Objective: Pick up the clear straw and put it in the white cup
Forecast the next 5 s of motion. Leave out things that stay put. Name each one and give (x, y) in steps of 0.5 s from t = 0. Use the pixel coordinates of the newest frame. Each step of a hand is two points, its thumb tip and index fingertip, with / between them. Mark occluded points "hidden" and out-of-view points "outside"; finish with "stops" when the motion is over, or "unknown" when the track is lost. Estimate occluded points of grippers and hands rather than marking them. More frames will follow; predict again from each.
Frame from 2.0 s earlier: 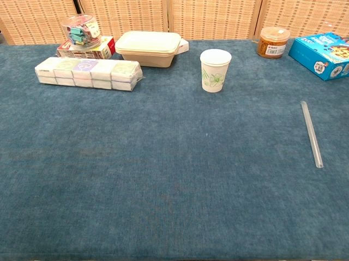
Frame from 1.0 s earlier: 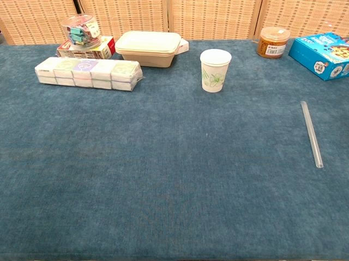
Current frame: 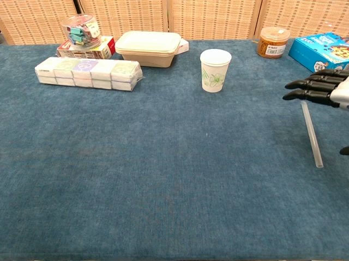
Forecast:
clear plastic straw: (311, 134) (311, 134) (311, 134) (311, 134) (309, 132) (309, 132) (308, 131) (308, 131) (309, 131) (308, 130) (306, 129)
five-fingered robot hand: (340, 152)/(282, 98) (334, 155)/(278, 118) (336, 159)/(287, 134) (321, 157)/(282, 136) (315, 153)/(284, 135) (311, 152)/(288, 136) (310, 152)/(288, 137) (310, 152)/(291, 137) (310, 152)/(291, 139) (306, 152)/(292, 141) (296, 147)/(285, 140)

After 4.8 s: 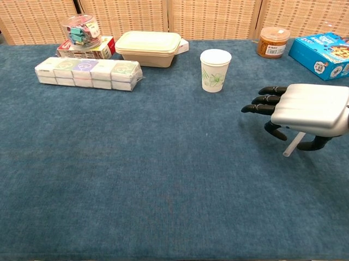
clear plastic straw: (306, 128) (306, 129) (300, 127) (296, 121) (291, 100) (280, 64) (264, 24) (235, 9) (210, 9) (212, 15) (218, 22)
five-fingered robot hand: (298, 146)/(286, 139) (294, 148)/(284, 141) (290, 146)/(283, 141) (285, 142)/(281, 138) (281, 111)/(277, 105) (277, 59)/(273, 48) (264, 13)/(263, 5) (237, 0)/(240, 0) (214, 0)/(217, 0) (216, 0)/(220, 0) (222, 0)/(226, 0)

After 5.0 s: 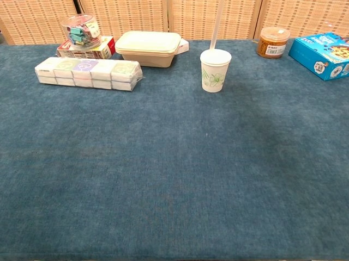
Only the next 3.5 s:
clear plastic straw: (218, 22) (222, 25) (227, 30) (227, 34) (219, 45) (210, 54) (207, 57) (207, 57)
five-fingered robot hand: (222, 0)/(226, 0) (226, 0)/(230, 0) (229, 9)/(233, 0) (228, 16)/(233, 8) (223, 23)/(225, 11) (242, 9)/(243, 4) (322, 27)/(327, 0) outside

